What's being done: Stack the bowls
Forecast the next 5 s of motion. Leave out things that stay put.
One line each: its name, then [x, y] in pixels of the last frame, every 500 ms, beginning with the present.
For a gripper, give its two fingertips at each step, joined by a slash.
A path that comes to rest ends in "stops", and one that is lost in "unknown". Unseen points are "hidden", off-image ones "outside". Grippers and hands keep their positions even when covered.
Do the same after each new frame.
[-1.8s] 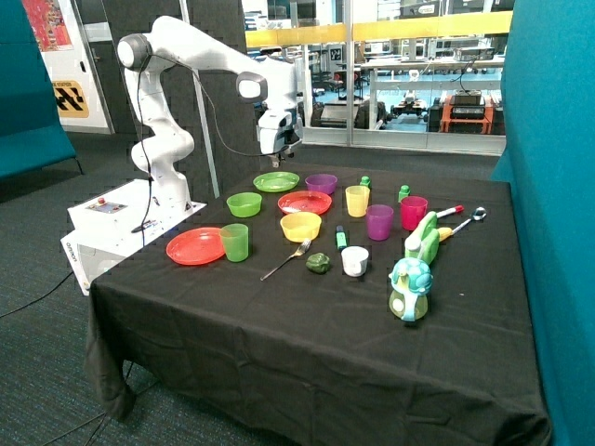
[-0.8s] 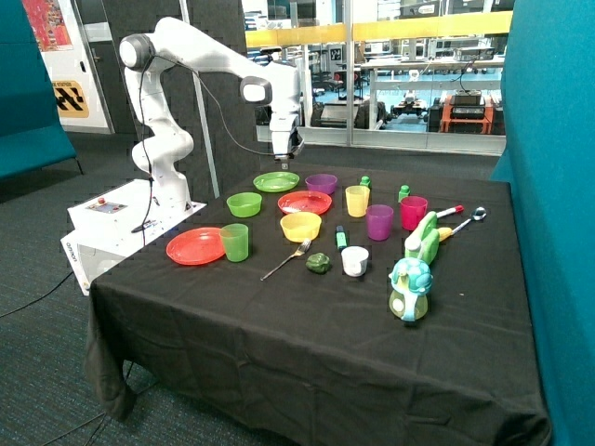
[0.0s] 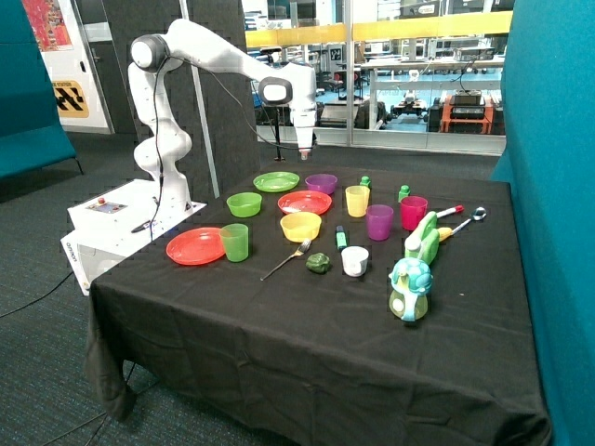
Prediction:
gripper: [305, 159]/[305, 157] [310, 156]/[308, 153] [311, 155]/[309, 153] [313, 158]/[310, 156] [314, 163]/[311, 161] [319, 166]/[316, 164] [321, 170]/[317, 166] [319, 174]/[315, 171] [318, 177]/[314, 173] stops

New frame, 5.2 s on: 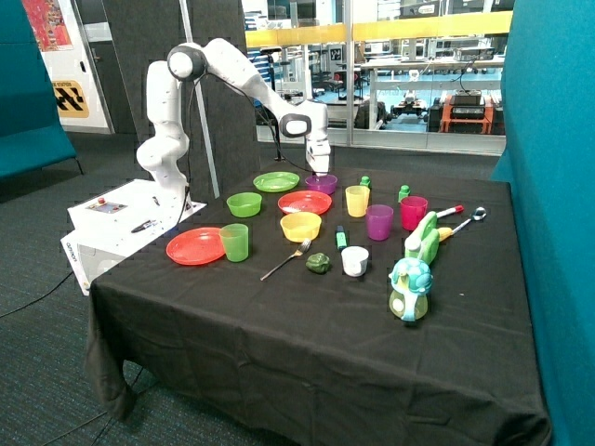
purple bowl: [321, 184] [321, 184] [321, 184] [321, 185] [320, 182] [318, 177] [314, 170] [309, 166] [305, 172] [301, 177] [297, 190]
gripper: [319, 182]/[317, 178] [321, 183]/[318, 180] [320, 183]/[319, 182] [319, 182]/[319, 182] [319, 178]/[319, 178] [318, 171]/[317, 170] [314, 163]/[314, 163] [309, 158]/[309, 158] [305, 161]/[305, 161] [304, 171]/[304, 171] [302, 182]/[302, 182]

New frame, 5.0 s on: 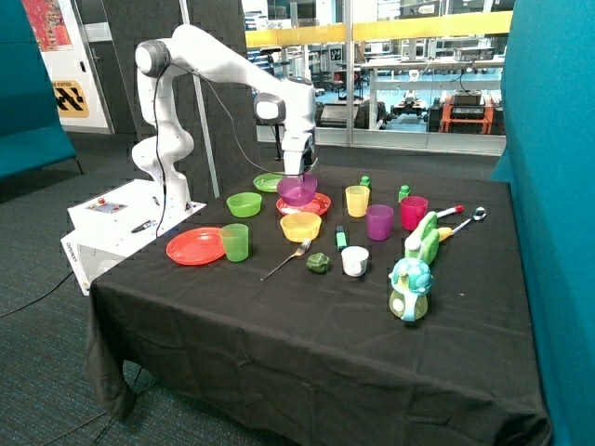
purple bowl: [297, 190] [295, 201] [295, 208] [299, 213] [300, 216] [301, 218] [302, 219] [303, 223] stops
gripper: [302, 182]/[302, 182] [301, 192]/[301, 192] [301, 200]/[302, 200] [305, 204]/[305, 204] [307, 207]/[308, 207] [308, 209]/[308, 209] [306, 210]/[306, 210] [305, 210]/[306, 207] [304, 206]/[305, 203] [298, 200]/[299, 197] [287, 193]/[288, 190]

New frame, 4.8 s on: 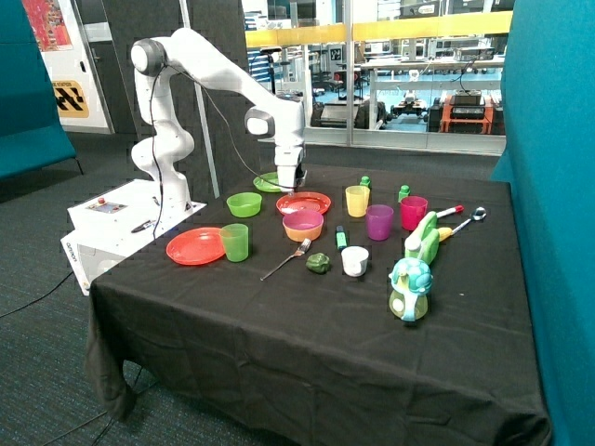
gripper: [292, 196]/[293, 193] [279, 191]/[281, 185] [260, 191]/[263, 185] [244, 194]/[248, 188] [237, 199]/[241, 193] [234, 205]/[239, 199] [234, 211]/[239, 205] [236, 213]/[240, 208] [236, 215]/[240, 210] [239, 213]/[239, 212] [240, 211]/[240, 211]

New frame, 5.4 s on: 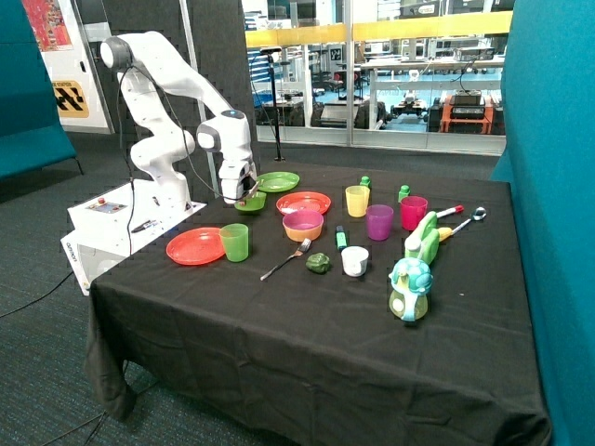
green bowl: [249, 201] [260, 195] [270, 190] [282, 187] [292, 189] [296, 197] [299, 206] [301, 212] [301, 217] stops
gripper: [244, 205]/[245, 205] [252, 199]/[252, 198] [266, 193]/[267, 193] [279, 189]/[279, 189] [288, 191]/[288, 191] [291, 201]/[291, 200] [290, 210]/[291, 210] [291, 216]/[291, 216] [291, 222]/[291, 221] stops

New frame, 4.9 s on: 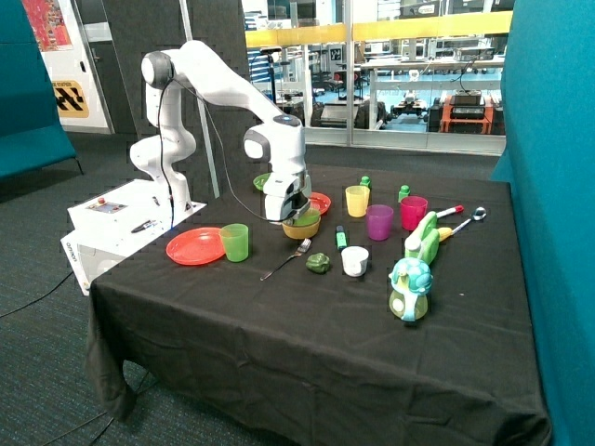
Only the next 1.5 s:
gripper: [291, 224]/[292, 223] [289, 224]/[293, 220] [285, 220]/[291, 213] [284, 207]/[289, 201]

